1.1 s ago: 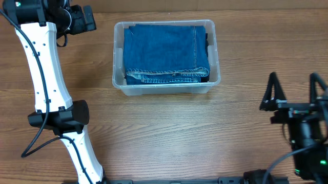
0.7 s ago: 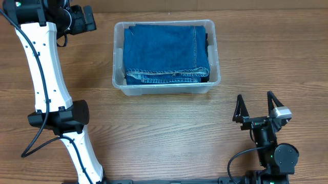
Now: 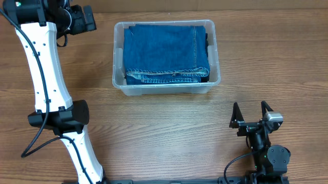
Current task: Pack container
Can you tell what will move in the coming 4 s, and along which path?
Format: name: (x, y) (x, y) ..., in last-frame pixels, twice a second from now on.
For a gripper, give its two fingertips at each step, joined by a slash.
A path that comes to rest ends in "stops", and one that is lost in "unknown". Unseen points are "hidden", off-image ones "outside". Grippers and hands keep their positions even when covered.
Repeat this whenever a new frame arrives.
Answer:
robot's left gripper: (67, 32)/(95, 24) (67, 32)/(95, 24) (61, 16)/(90, 8) (50, 17)/(85, 11) (74, 91)/(104, 88) (82, 105)/(109, 103) (86, 109)/(113, 108) stops

